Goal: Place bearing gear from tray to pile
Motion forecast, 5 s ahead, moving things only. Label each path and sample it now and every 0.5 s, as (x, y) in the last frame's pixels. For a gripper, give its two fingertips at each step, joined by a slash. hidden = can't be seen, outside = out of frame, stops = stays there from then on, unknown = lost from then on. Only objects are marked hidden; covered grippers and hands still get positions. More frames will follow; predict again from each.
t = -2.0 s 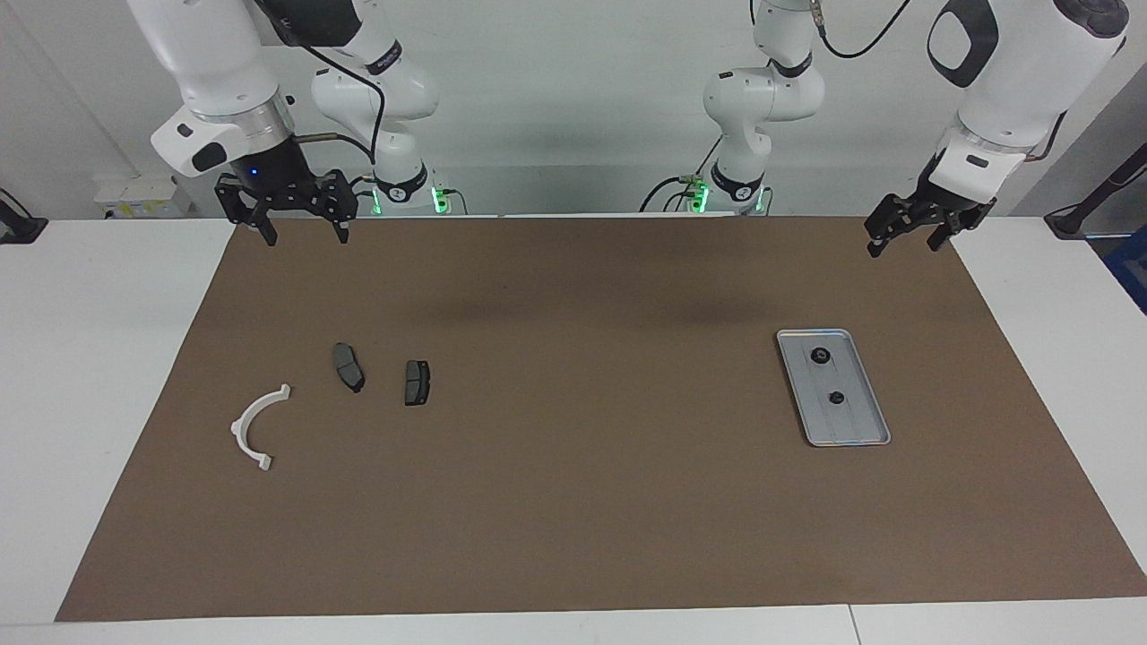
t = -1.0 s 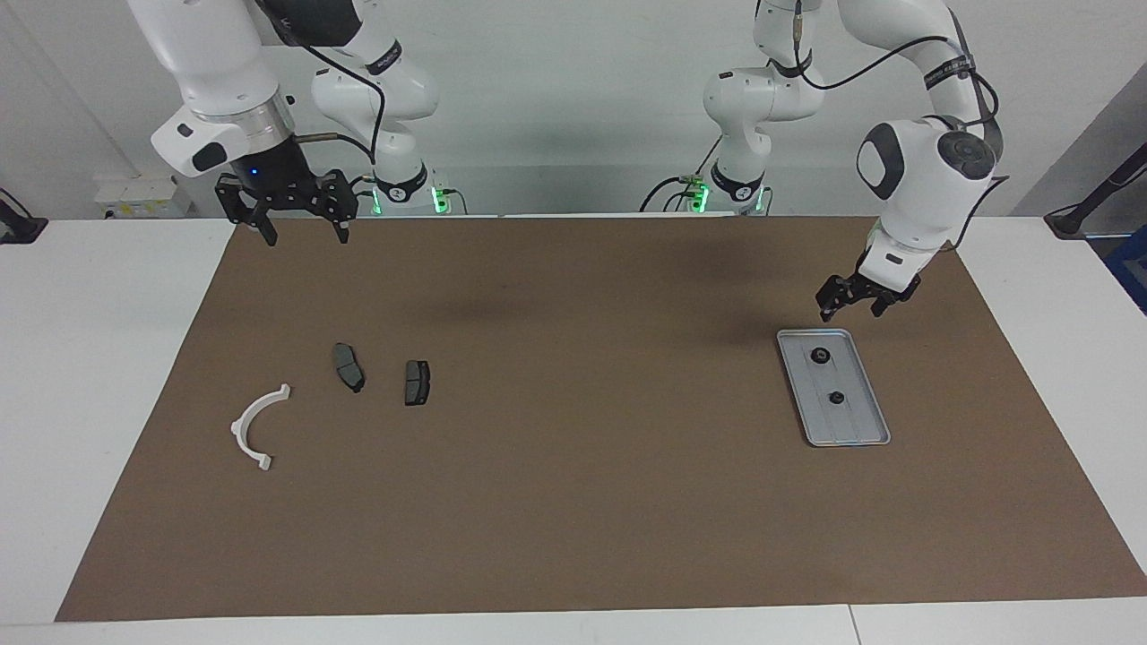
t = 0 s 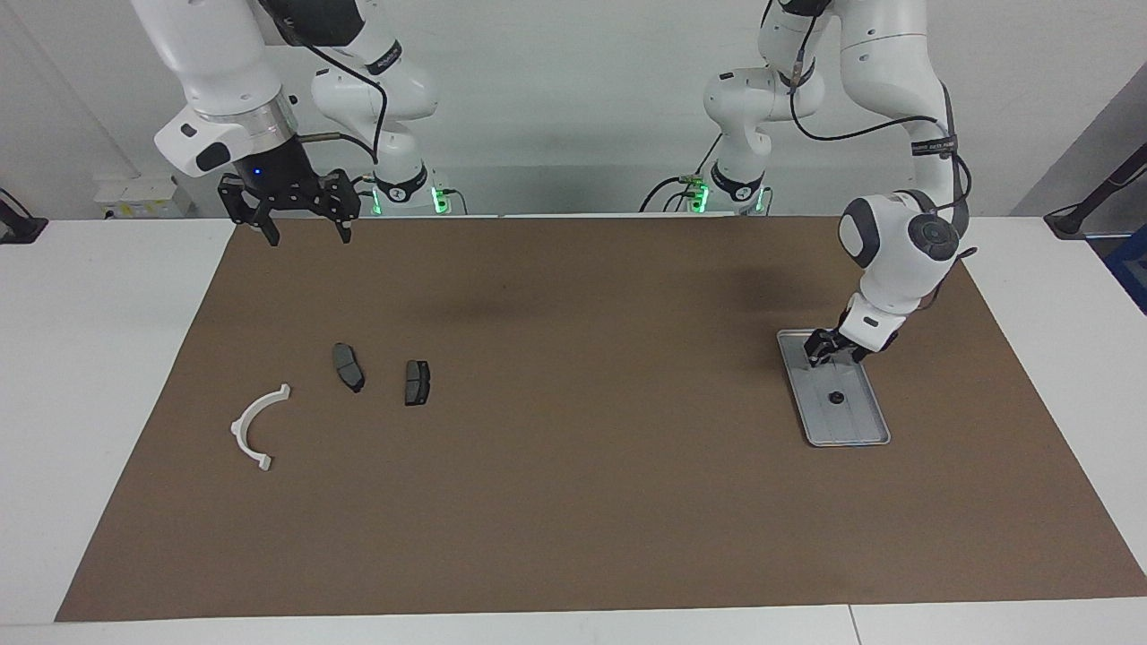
larger black bearing gear: (821, 355) (821, 355) (821, 355) (821, 355) (815, 353) (661, 340) (613, 362) stops
robot's left gripper: (816, 366)/(856, 361) (799, 365)/(839, 359) (800, 361)/(840, 355) (807, 361)/(827, 357) (828, 359)/(844, 355) (640, 338)/(656, 330) (610, 369)/(624, 361) (609, 374)/(623, 367) (605, 378)/(634, 363) (775, 351)/(822, 337) (845, 374)/(888, 366)
robot's right gripper: (278, 241)/(344, 238) (278, 241)/(344, 238) (276, 241)/(342, 238) (283, 248)/(350, 244) (344, 299)/(403, 297) (362, 337)/(417, 336) (361, 338)/(415, 338) (361, 338)/(416, 338) (363, 338)/(417, 337) (439, 325)/(490, 332) (535, 323)/(582, 334)

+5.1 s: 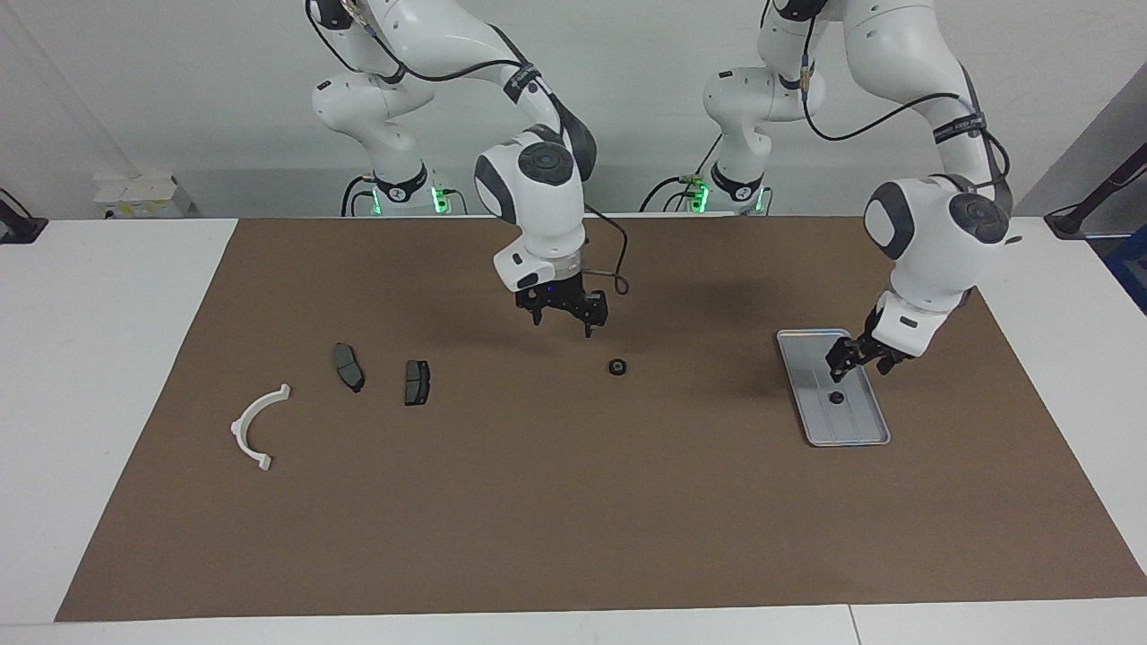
larger black bearing gear: (617, 367) (617, 367) (617, 367) (617, 367) (617, 367) (617, 367) (602, 371) (479, 347) (368, 361) (339, 429) (342, 448)
smaller black bearing gear: (837, 398) (837, 398) (837, 398) (837, 398) (839, 396) (865, 376) (826, 374) (764, 366) (656, 359) (600, 375) (584, 364)
robot's left gripper: (840, 379)/(883, 372) (845, 403)/(882, 396) (835, 401)/(871, 395) (826, 402)/(856, 398) (828, 402)/(839, 400) (873, 378)/(885, 375) (824, 377)/(836, 374) (766, 373)/(778, 369) (630, 355)/(641, 351) (598, 381)/(610, 377) (580, 369)/(591, 365)
robot's right gripper: (540, 323)/(587, 334) (586, 340)/(630, 355) (588, 351)/(631, 366) (592, 355)/(631, 368) (597, 359)/(631, 372) (606, 373)/(623, 380) (585, 375)/(602, 382) (448, 331)/(470, 334) (297, 393)/(320, 389) (332, 441)/(353, 436) (333, 460)/(354, 456)

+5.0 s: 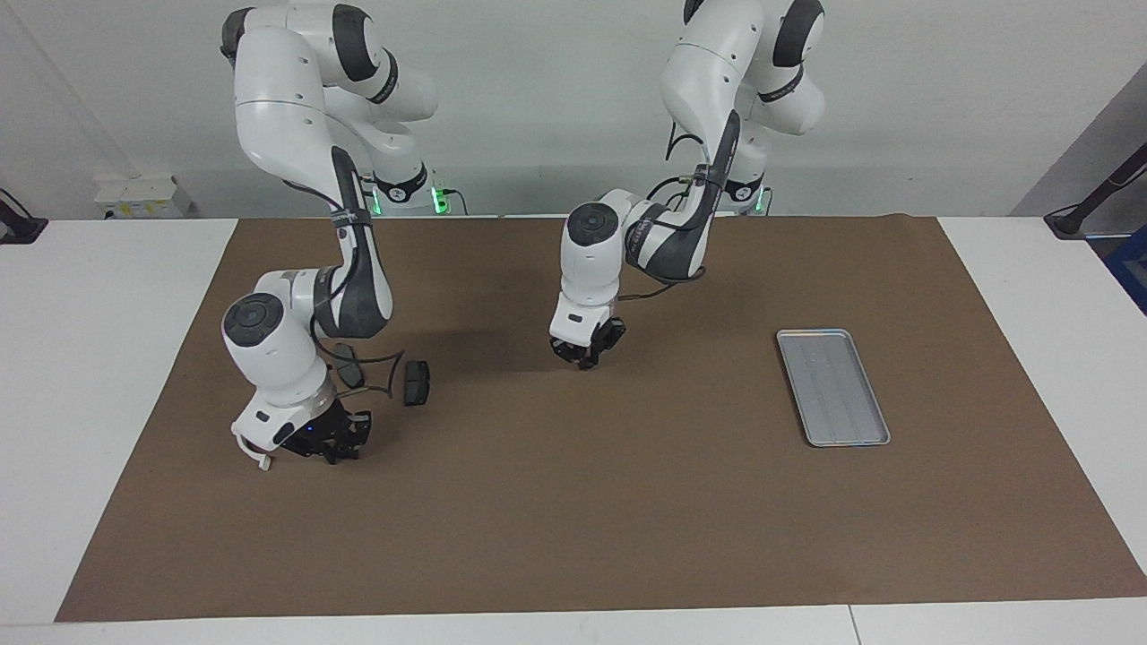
smaller black bearing gear: (584, 364) (582, 358) (582, 358) (582, 358) (582, 358) (582, 358) (582, 358) (582, 358) (582, 358) (520, 362) (413, 381)
robot's left gripper: (580, 369)/(591, 365) (575, 365)/(588, 361) (657, 387)/(701, 369) (872, 337)/(926, 323) (904, 282)/(959, 273) (902, 257)/(956, 249) (893, 253)/(947, 245) (874, 247)/(932, 244) (868, 244)/(926, 241) (861, 243)/(917, 240) (858, 242)/(913, 240)
robot's right gripper: (333, 460)/(354, 456) (315, 444)/(363, 434) (345, 372)/(404, 366) (512, 324)/(564, 336) (563, 351)/(607, 368) (561, 363)/(603, 382) (563, 357)/(600, 377) (575, 361)/(597, 372) (582, 364)/(592, 369) (515, 353)/(527, 358) (359, 413)/(373, 413)

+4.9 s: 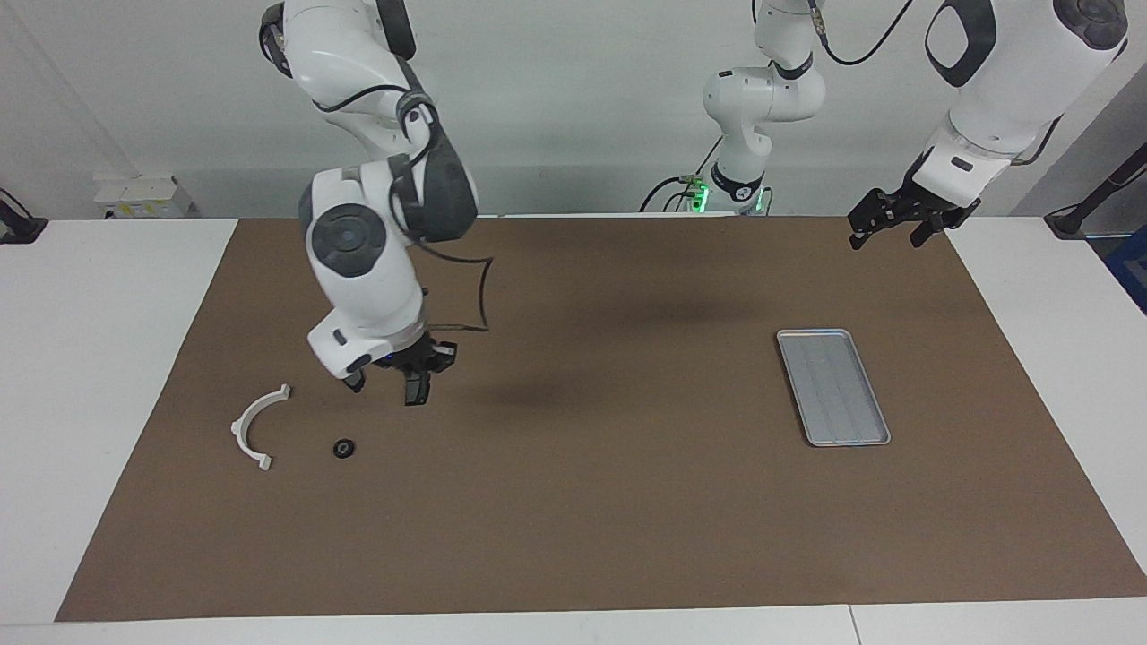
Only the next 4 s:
smaller black bearing gear: (419, 369) (383, 441) (383, 455) stops
robot's right gripper: (372, 401)/(387, 401) (369, 449)/(383, 448) (376, 462)/(389, 461) (362, 462)/(404, 459) (345, 458)/(400, 454) (297, 363)/(361, 361) (276, 180)/(343, 180) (282, 176)/(348, 176) (281, 186)/(347, 185)

